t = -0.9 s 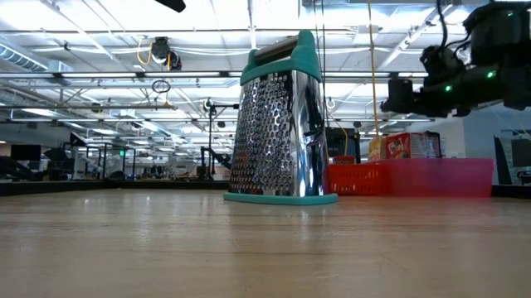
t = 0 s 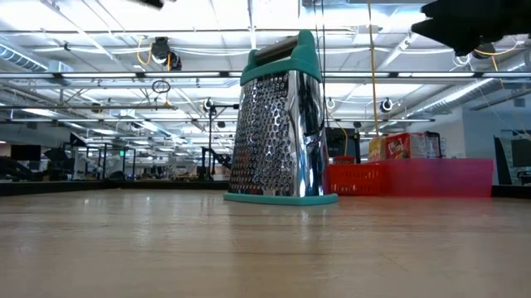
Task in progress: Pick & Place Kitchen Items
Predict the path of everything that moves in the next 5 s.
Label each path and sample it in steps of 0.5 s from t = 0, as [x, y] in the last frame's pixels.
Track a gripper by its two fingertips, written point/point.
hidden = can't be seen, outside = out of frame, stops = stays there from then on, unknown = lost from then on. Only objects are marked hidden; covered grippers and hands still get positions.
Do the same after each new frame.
robot's left gripper: outside [163, 36]/[164, 16] [136, 95]/[131, 79] [131, 117]/[129, 108] stops
robot's right gripper: [419, 12]/[411, 28] [468, 23]/[447, 41] [471, 6]/[449, 27] [457, 60]/[444, 76] [473, 28]/[452, 53] [430, 52]/[424, 71] [410, 76]/[415, 89] stops

